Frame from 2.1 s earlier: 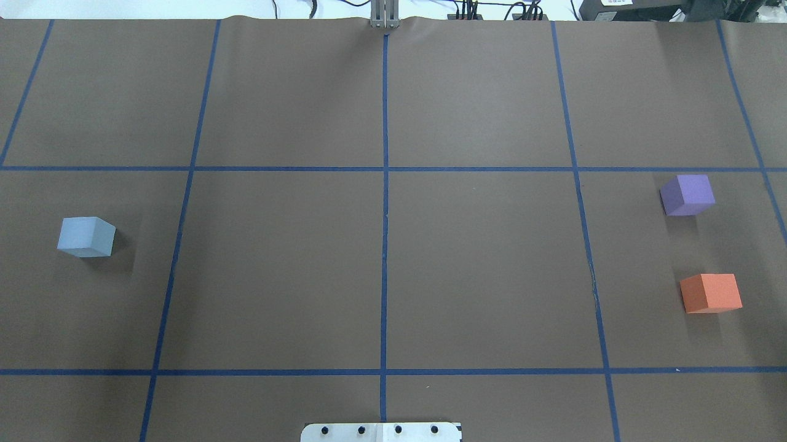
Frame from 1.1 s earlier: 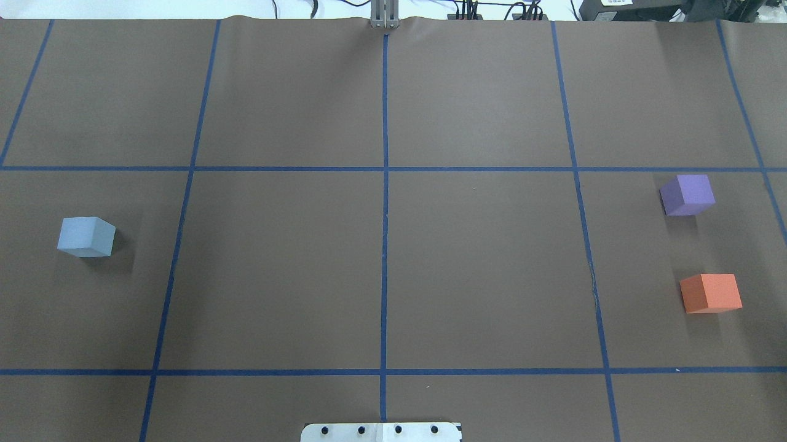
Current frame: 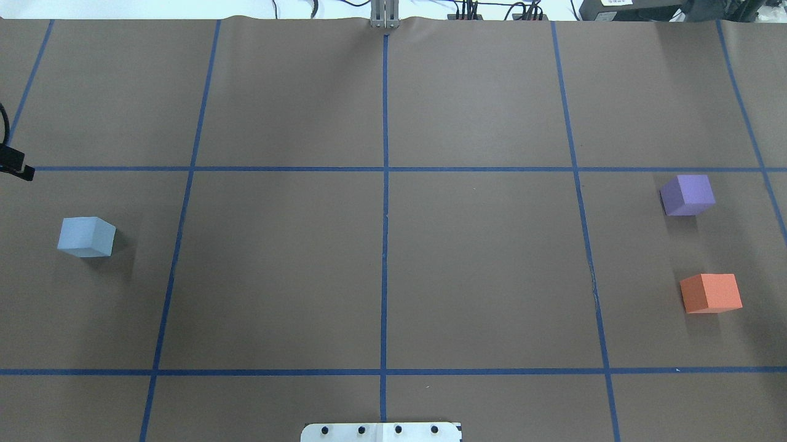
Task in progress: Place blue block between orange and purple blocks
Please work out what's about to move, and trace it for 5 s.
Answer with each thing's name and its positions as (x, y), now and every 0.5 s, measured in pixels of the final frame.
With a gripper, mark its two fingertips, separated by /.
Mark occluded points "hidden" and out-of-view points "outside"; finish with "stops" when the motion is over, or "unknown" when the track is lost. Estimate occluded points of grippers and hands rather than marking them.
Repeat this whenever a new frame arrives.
light blue block: (86, 237) (86, 237) (85, 237) (84, 237) (84, 237) (89, 237) (97, 231) (123, 221) (240, 193) (343, 204) (387, 212)
robot's left gripper: outside/(27, 176) (31, 203)/(82, 199) (48, 217)/(96, 216) (52, 222)/(98, 221) (55, 224)/(101, 223) (70, 238)/(110, 237) (74, 242)/(104, 241) (114, 213)/(148, 211) (223, 194)/(258, 191) (335, 203)/(366, 200) (372, 214)/(401, 213)

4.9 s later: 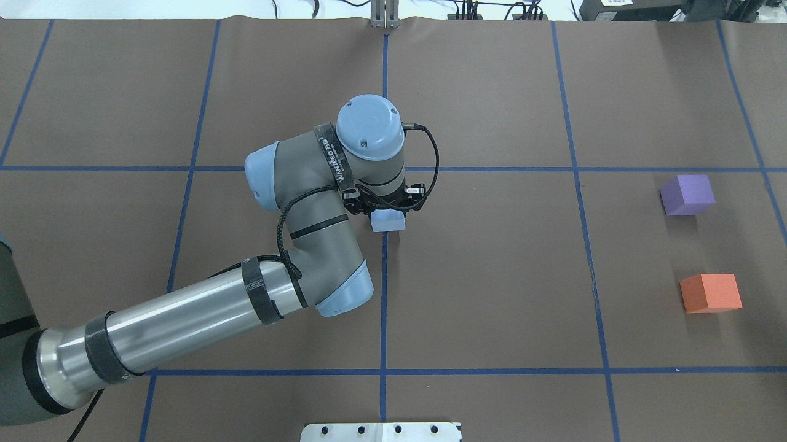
robot's left gripper: (371, 214)/(400, 212) (373, 214)/(402, 212) (368, 213)/(396, 212) (360, 210)/(401, 208) (351, 195)/(395, 192) (305, 174)/(351, 176) (208, 160)/(257, 165) (99, 151)/(149, 161) (39, 144)/(91, 155) (28, 142)/(81, 153) (25, 140)/(78, 151)
robot's right gripper: outside outside outside outside outside outside (714, 70)/(774, 75) (558, 106)/(619, 112) (423, 155)/(481, 156) (366, 189)/(416, 186) (359, 207)/(405, 202)

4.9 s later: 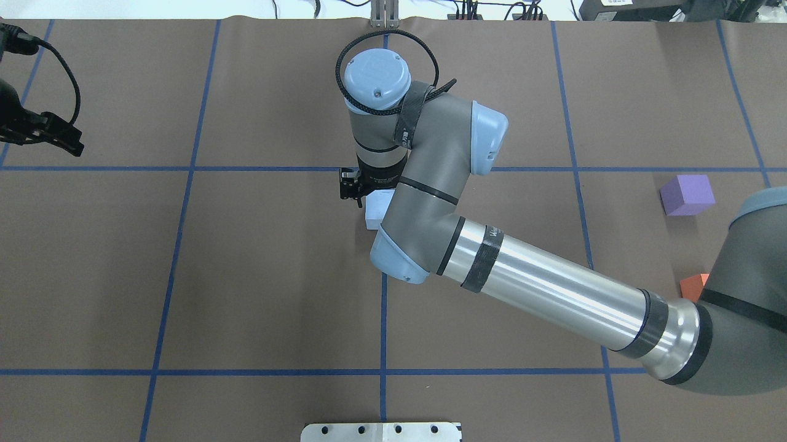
light blue block: (382, 210) (382, 210) (382, 210) (382, 210) (372, 206) (372, 204) (459, 203) (577, 226) (684, 270) (712, 262) (730, 237)
robot's right gripper: (359, 205)/(406, 201) (358, 211)/(403, 205) (356, 211)/(400, 205) (360, 210)/(398, 205) (354, 206)/(383, 203) (366, 198)/(400, 196) (480, 198)/(520, 194) (587, 231)/(626, 222) (661, 269)/(699, 259) (697, 279)/(730, 270) (725, 241)/(754, 236)

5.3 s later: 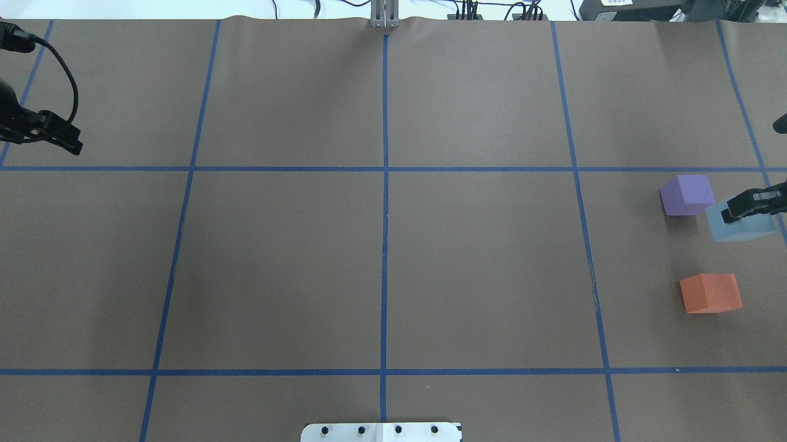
light blue block: (742, 220) (720, 215) (710, 217) (709, 224) (705, 232) (700, 240) stops
robot's left gripper: (23, 139)/(77, 150) (24, 139)/(77, 150) (23, 139)/(77, 150) (24, 139)/(77, 150) (24, 139)/(77, 149) (24, 138)/(77, 149) (24, 138)/(78, 149) (24, 138)/(77, 148) (24, 137)/(77, 148) (18, 142)/(72, 153) outside
robot's right gripper: (718, 219)/(747, 215) (692, 207)/(720, 203) (687, 216)/(715, 212) (687, 224)/(715, 219) (684, 233)/(711, 228) (678, 240)/(705, 234) (677, 243)/(704, 238) (676, 244)/(704, 238) (672, 240)/(713, 232) (697, 224)/(743, 217) (770, 207)/outside

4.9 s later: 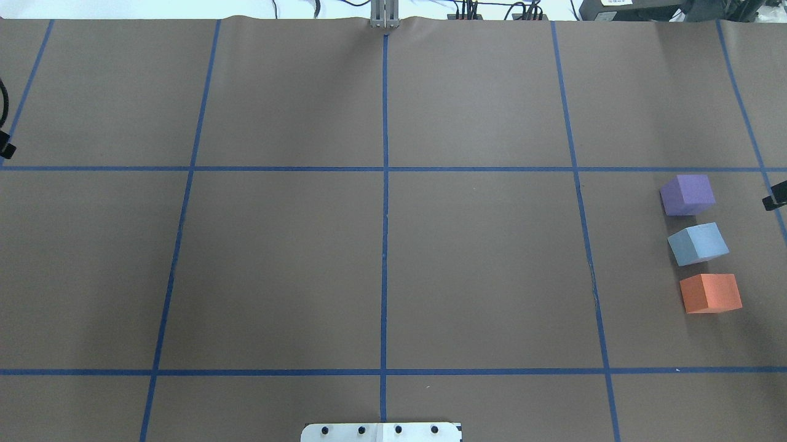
robot's left gripper: outside/(12, 154) outside outside stops
robot's right gripper: (761, 207)/outside outside outside outside outside outside outside stops

